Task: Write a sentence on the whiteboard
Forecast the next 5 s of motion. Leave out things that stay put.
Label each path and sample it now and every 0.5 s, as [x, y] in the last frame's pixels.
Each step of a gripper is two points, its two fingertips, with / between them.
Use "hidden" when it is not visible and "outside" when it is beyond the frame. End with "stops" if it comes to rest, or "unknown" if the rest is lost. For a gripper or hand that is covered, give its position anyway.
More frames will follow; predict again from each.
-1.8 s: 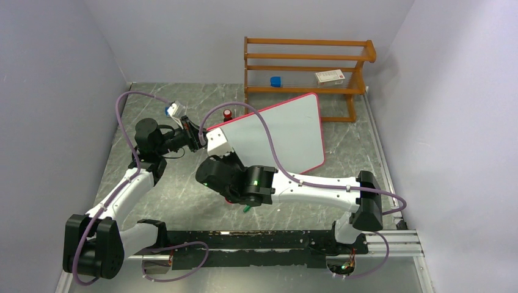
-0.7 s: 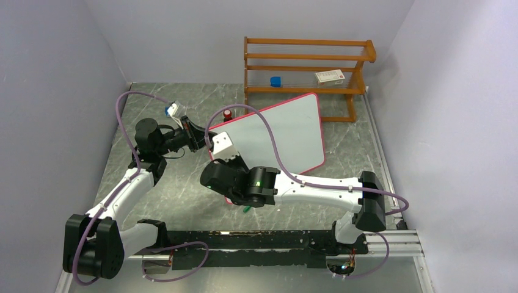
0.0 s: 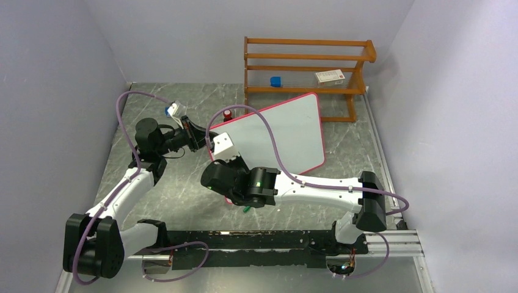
robot's right gripper: [233, 163]/[235, 162] [233, 159]/[235, 158] [234, 155]/[236, 154] [234, 152]/[236, 151] [237, 152]/[240, 151] [241, 156]/[243, 155] [241, 157]/[243, 156] [241, 156]/[244, 155] [240, 155]/[242, 154] [238, 155]/[240, 154] [238, 159]/[240, 158]

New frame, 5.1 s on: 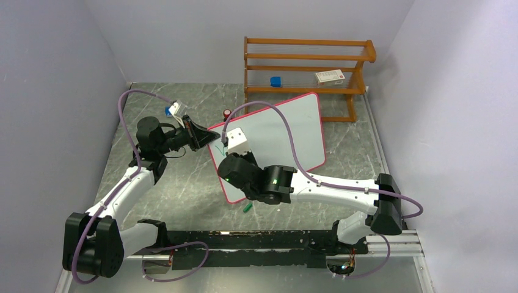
robot's right gripper: [238, 159]/[240, 158] [240, 161]/[242, 160] [242, 161]/[244, 160] [243, 158]/[245, 157] [242, 154]/[244, 153] [242, 155]/[244, 154] [244, 158]/[246, 157] [246, 160]/[248, 159] [247, 159]/[249, 158] [249, 154]/[251, 154] [247, 153]/[249, 153]

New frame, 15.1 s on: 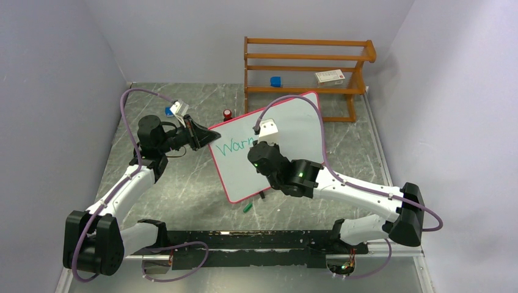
robot's right gripper: [258, 152]/[261, 152] [259, 150]/[261, 149] [260, 148]/[262, 147] [261, 149]/[263, 148] [263, 151]/[265, 150] [264, 152]/[266, 151] [268, 146]/[270, 146] [265, 146]/[267, 146] [264, 147]/[266, 146] [266, 145]/[268, 145] [269, 144]/[271, 144]

